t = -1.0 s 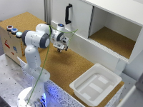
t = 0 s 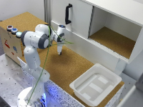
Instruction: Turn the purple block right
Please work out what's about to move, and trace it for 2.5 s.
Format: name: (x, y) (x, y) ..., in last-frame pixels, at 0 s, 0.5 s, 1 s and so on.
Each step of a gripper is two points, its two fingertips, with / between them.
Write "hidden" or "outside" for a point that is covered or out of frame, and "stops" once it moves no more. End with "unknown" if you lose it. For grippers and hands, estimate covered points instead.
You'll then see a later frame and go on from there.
gripper: (60, 51)/(60, 49) (60, 50)/(61, 49) (61, 50)/(63, 47) (63, 48)/(63, 43) (61, 46)/(56, 42) (61, 46)/(55, 44)

